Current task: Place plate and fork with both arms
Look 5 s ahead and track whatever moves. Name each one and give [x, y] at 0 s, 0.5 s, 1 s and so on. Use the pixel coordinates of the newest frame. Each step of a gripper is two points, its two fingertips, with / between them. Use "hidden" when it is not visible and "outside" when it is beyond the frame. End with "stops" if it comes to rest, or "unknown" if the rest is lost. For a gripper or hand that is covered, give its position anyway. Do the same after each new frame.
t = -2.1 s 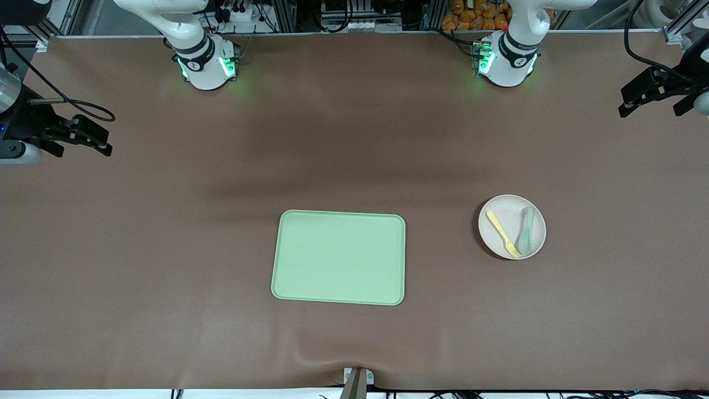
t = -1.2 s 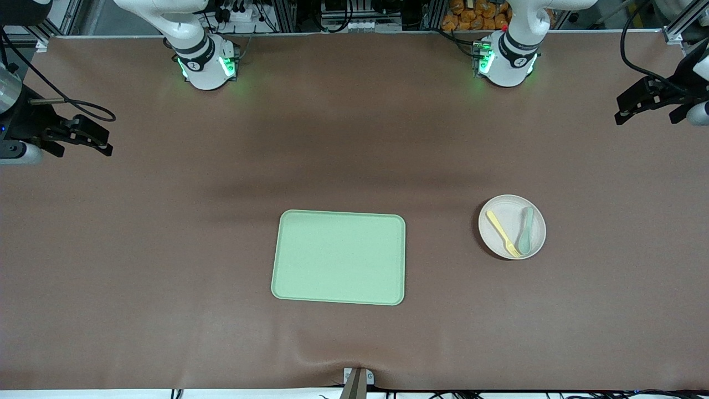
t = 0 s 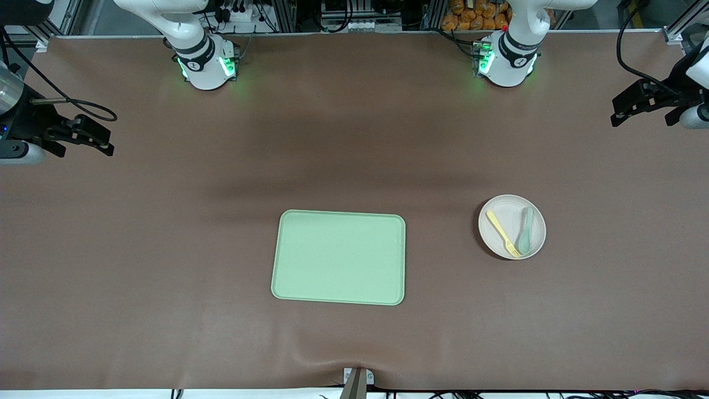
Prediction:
beige round plate: [512, 227] [512, 227] [512, 227] [512, 227] [512, 227] [512, 227] [511, 229] [508, 236] [474, 245] [416, 248] [380, 251]
yellow fork: [503, 234] [503, 234] [503, 234] [503, 234] [503, 234] [503, 234] [503, 236] [501, 243] [466, 253] [408, 256] [374, 259]
pale green spoon: [526, 231] [526, 231] [526, 231] [526, 231] [526, 231] [526, 231] [526, 232] [524, 239] [491, 247] [433, 250] [397, 254]
robot's left gripper: [615, 123]/[664, 121] [614, 124]/[663, 122] [604, 166]/[646, 163] [564, 204]/[597, 200] [550, 220]/[577, 215] [541, 223]/[560, 219] [538, 225]/[547, 223] [537, 231]/[539, 231] [513, 242]/[514, 242] [440, 240]/[441, 240] [409, 251]/[411, 251]
robot's right gripper: [66, 153]/[111, 152] [68, 154]/[113, 153] [71, 156]/[115, 154] [74, 157]/[118, 155] [75, 157]/[118, 155] [75, 157]/[119, 155] [75, 157]/[119, 155] [76, 157]/[119, 155] [76, 157]/[119, 155] [77, 157]/[120, 156] [83, 161]/[126, 159]

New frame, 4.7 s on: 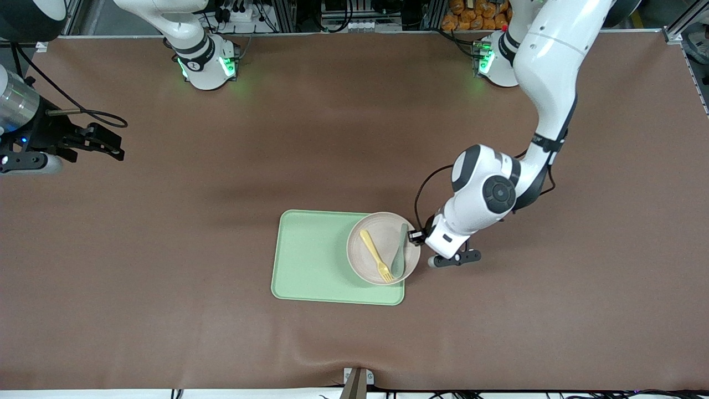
beige round plate: [383, 248] [378, 254] [372, 260] stops
yellow fork: [377, 256] [371, 262] [365, 268] stops
pale green spoon: [400, 250] [394, 257] [389, 264] stops
robot's left gripper: [416, 242]/[417, 242] [404, 256]/[405, 256] [390, 260]/[404, 257] [407, 262]/[437, 257] [508, 233]/[544, 225] [610, 176]/[652, 167] [627, 162]/[670, 151] [640, 142]/[688, 131] [631, 143]/[679, 133] [628, 155]/[671, 145] [628, 156]/[671, 147]
robot's right gripper: [77, 158]/[121, 156] [100, 165]/[142, 161] [167, 195]/[203, 187] [236, 221]/[270, 211] [303, 234]/[334, 227] [327, 249]/[358, 244] [340, 252]/[370, 249] [344, 258]/[374, 249] [348, 256]/[376, 246] stops

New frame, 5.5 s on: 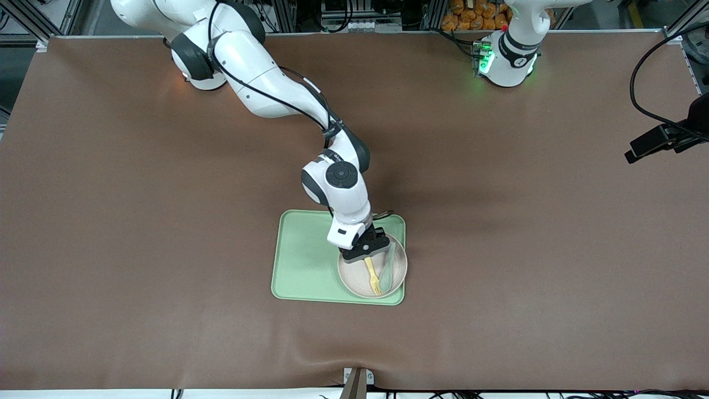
yellow fork: [371, 269] [371, 267] [370, 264] [320, 275] [296, 267] [294, 261] stops
robot's right gripper: [362, 257]/[369, 255] [365, 256]/[372, 254] [362, 249]/[370, 247] [315, 257]/[323, 257] [291, 250]/[298, 250] [292, 246]/[299, 247] [286, 244]/[301, 245] [262, 237]/[293, 241] [194, 225]/[230, 227] [109, 192]/[150, 189] [51, 145]/[99, 143]

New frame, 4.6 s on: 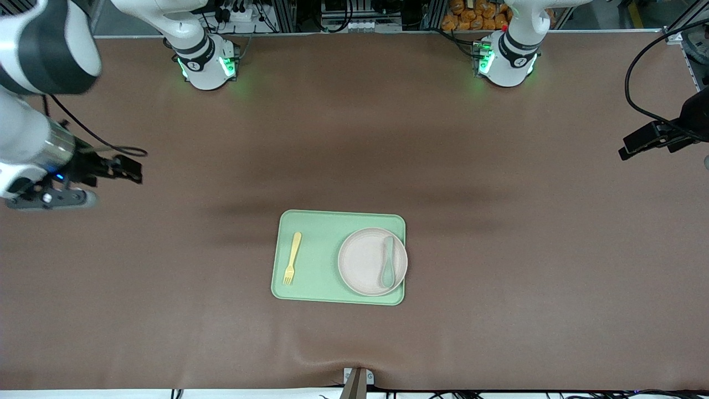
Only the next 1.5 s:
robot's right gripper: [98, 183]/[139, 180] [45, 142]/[94, 141] [32, 141]/[80, 141] [30, 140]/[78, 141]

